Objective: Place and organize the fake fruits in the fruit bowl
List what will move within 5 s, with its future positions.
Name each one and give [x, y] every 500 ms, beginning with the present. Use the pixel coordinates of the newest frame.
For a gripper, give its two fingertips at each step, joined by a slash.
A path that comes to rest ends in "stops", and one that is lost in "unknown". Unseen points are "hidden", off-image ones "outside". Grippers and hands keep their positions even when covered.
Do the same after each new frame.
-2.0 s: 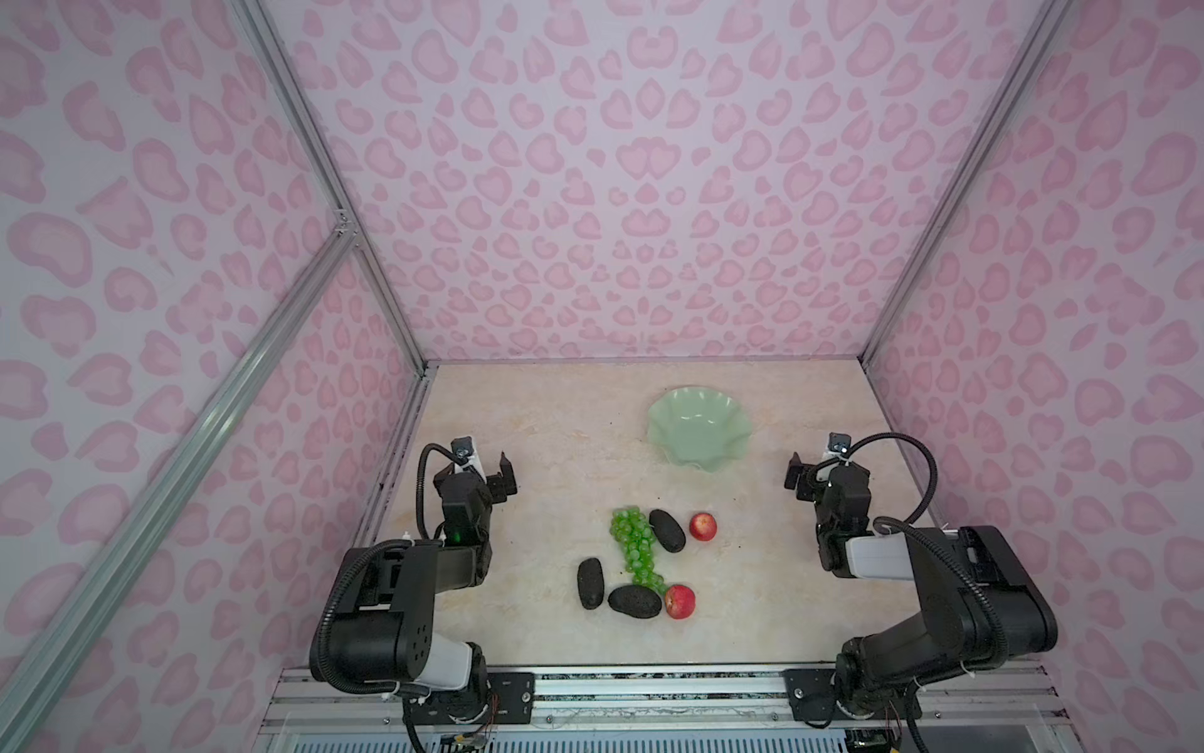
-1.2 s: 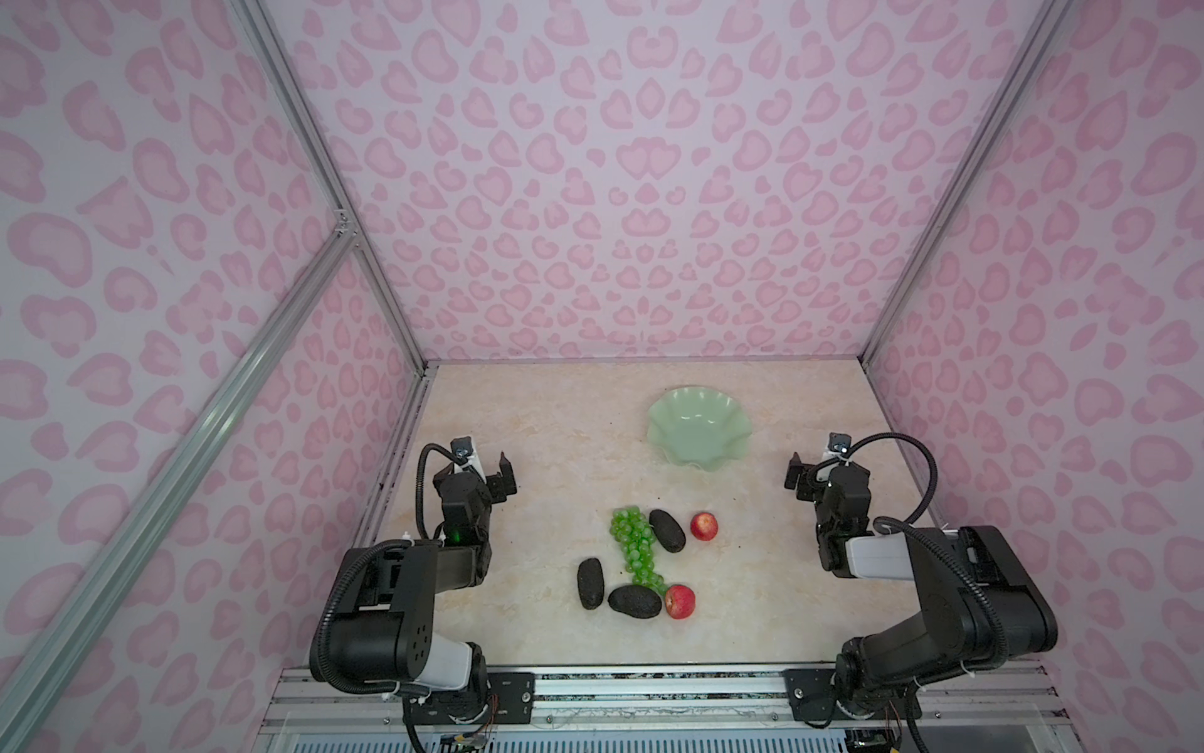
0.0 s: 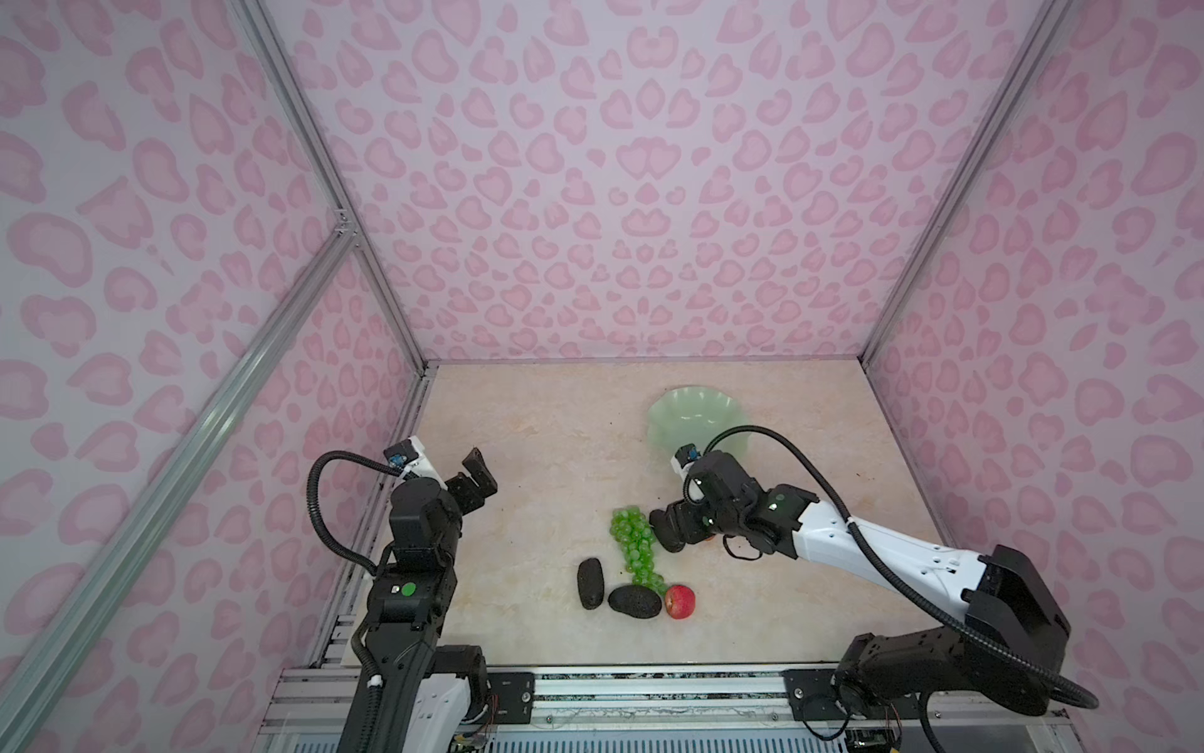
dark avocado: [666, 529] [666, 529] [671, 498] [687, 444] [685, 433] [691, 435] [692, 435] [692, 435] [692, 435] [698, 435] [715, 434]
dark avocado: [591, 584] [591, 584] [591, 584] [591, 584] [591, 584] [591, 584] [596, 569] [618, 496] [657, 417] [668, 425] [678, 435]
robot's left gripper: [427, 475]/[477, 451] [428, 483]/[478, 459] [435, 485]/[485, 462] [495, 502]/[535, 488] [542, 559]/[581, 550] [561, 567]/[602, 561] [581, 574]/[605, 572] [610, 476]/[634, 476] [650, 409]/[671, 410] [656, 415]/[680, 415] [658, 416]/[683, 415]
robot's right gripper: [665, 518]/[693, 507] [658, 535]/[683, 526] [658, 508]/[674, 503] [688, 429]/[705, 427] [675, 435]/[695, 434] [686, 401]/[720, 402] [716, 408]/[752, 412] [733, 414]/[769, 420] [748, 431]/[785, 438] [759, 430]/[795, 439] [761, 433]/[796, 441]

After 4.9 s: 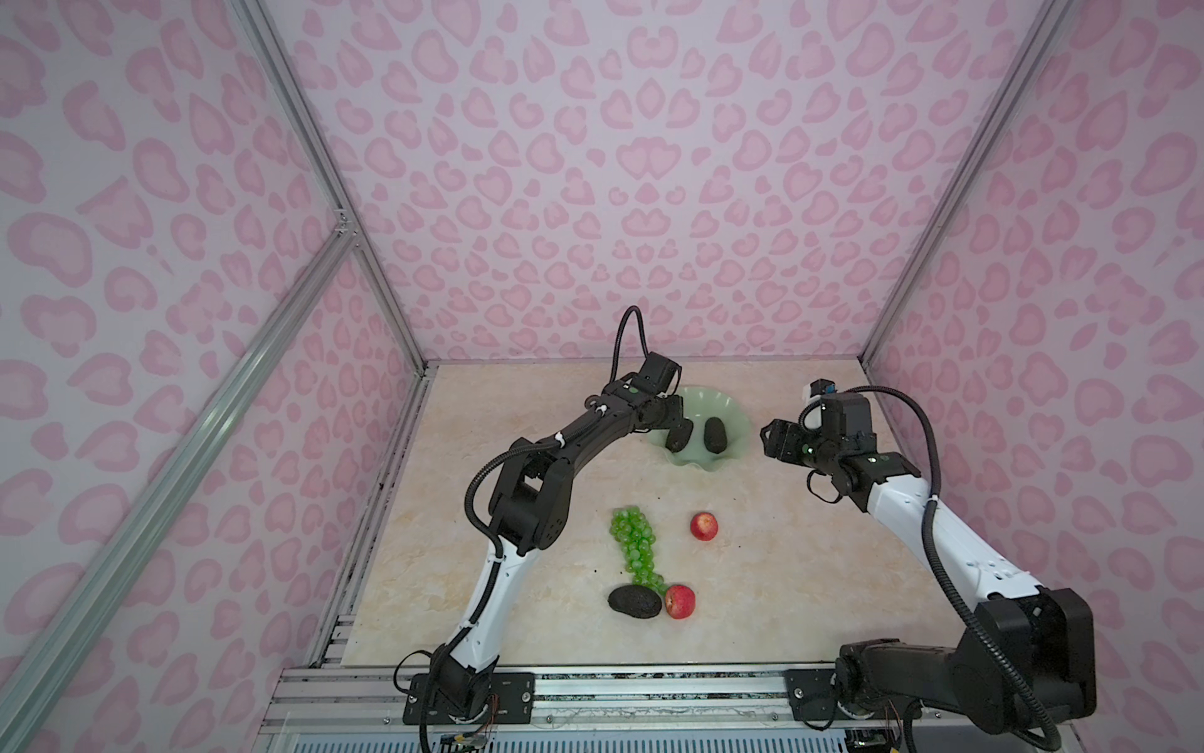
small red apple: [704, 525] [704, 525] hidden hidden [702, 491] hidden [690, 441] stops
red apple: [679, 601] [679, 601] [679, 601] [679, 601] [679, 601] [679, 601] [679, 601] [679, 601] hidden [677, 604] [685, 572]
robot's left gripper: [658, 416]/[683, 416] [658, 416]/[684, 418] [659, 403]/[687, 406] [610, 338]/[649, 342] [524, 442]/[573, 438] [512, 495]/[562, 485] [506, 506]/[555, 494] [502, 504]/[552, 493] [500, 506]/[550, 494] stops
robot's right gripper: [762, 432]/[798, 441] [723, 467]/[757, 469] [690, 528]/[723, 524] [688, 524]/[717, 523] [695, 495]/[709, 493] [694, 419]/[708, 418] [681, 434]/[700, 433] [679, 432]/[707, 429] [667, 588]/[697, 574] [665, 605]/[690, 595] [680, 583]/[687, 580]

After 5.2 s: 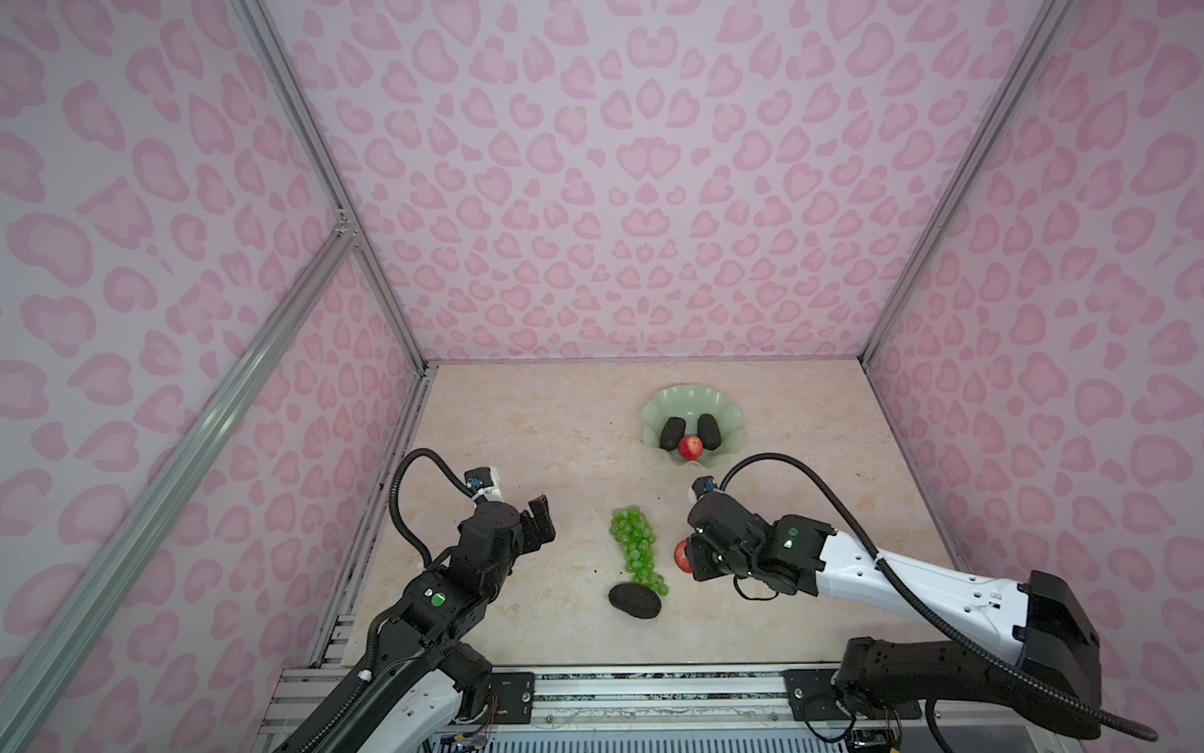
large dark avocado: [634, 601] [634, 601] [634, 601] [634, 601] [634, 601] [634, 601] [633, 602] [632, 581] [673, 458] [708, 409] [708, 398]
red apple: [689, 555] [692, 431] [692, 415] stops
robot's left gripper: [496, 512]/[545, 499] [494, 510]/[543, 497] [492, 512]/[541, 498] [493, 510]/[542, 496] [493, 508]/[542, 496] [492, 507]/[543, 496] [489, 509]/[539, 498] [489, 510]/[539, 498] [525, 477]/[574, 481] [568, 466]/[612, 479] [573, 466]/[617, 480]
robot's right gripper: [689, 551]/[697, 549] [694, 425]/[702, 426] [686, 409]/[693, 410] [688, 413]/[703, 416] [683, 408]/[705, 410] [629, 584]/[644, 557] [630, 617]/[642, 588] [622, 599]/[629, 584] [671, 461]/[686, 454] [703, 411]/[719, 411] [700, 404]/[714, 400]

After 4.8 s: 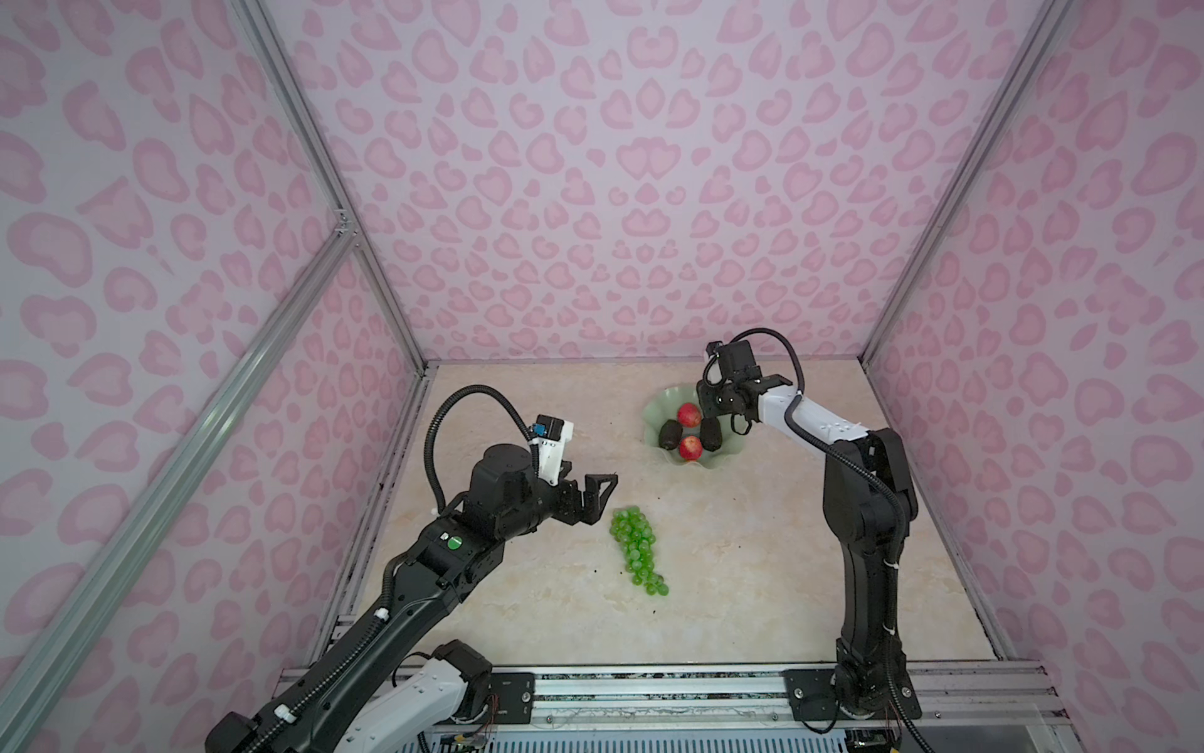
green grape bunch: [638, 548] [638, 548] [638, 548] [638, 548] [636, 548] [647, 491] [675, 432] [684, 420] stops
robot's left gripper: [573, 465]/[616, 479] [573, 466]/[617, 480] [556, 466]/[602, 479] [547, 473]/[593, 486] [542, 477]/[589, 490] [543, 475]/[590, 488] [545, 474]/[592, 487] [546, 472]/[593, 485] [544, 468]/[591, 480] [507, 469]/[560, 472] [445, 492]/[494, 478]
robot's right gripper: [702, 400]/[717, 398] [697, 406]/[719, 399] [666, 452]/[698, 443] [625, 539]/[658, 532] [619, 537]/[634, 535] [642, 473]/[653, 473] [686, 400]/[696, 400] [670, 410]/[694, 406] [663, 389]/[701, 384] [730, 416]/[776, 410] [798, 464]/[849, 471]

